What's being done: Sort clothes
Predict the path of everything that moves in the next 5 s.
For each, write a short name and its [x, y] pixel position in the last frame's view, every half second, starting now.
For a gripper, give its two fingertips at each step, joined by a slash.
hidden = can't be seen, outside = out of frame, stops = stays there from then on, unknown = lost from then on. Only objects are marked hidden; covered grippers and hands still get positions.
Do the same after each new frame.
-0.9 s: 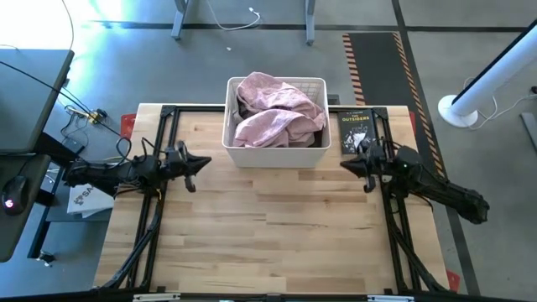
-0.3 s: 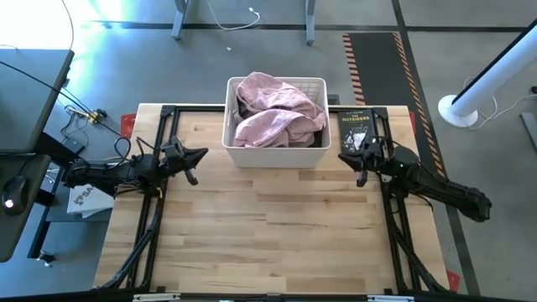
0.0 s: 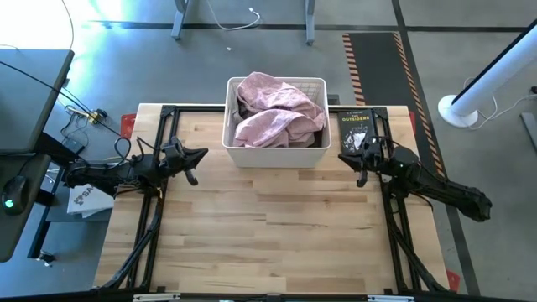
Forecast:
robot's left gripper: [208, 150]/[208, 150] [205, 147]/[205, 147] [205, 145]/[205, 145] [203, 141]/[204, 142] [205, 144]/[205, 144] [212, 173]/[212, 173] stops
robot's right gripper: [338, 156]/[338, 156] [339, 177]/[339, 177] [342, 190]/[342, 190] stops

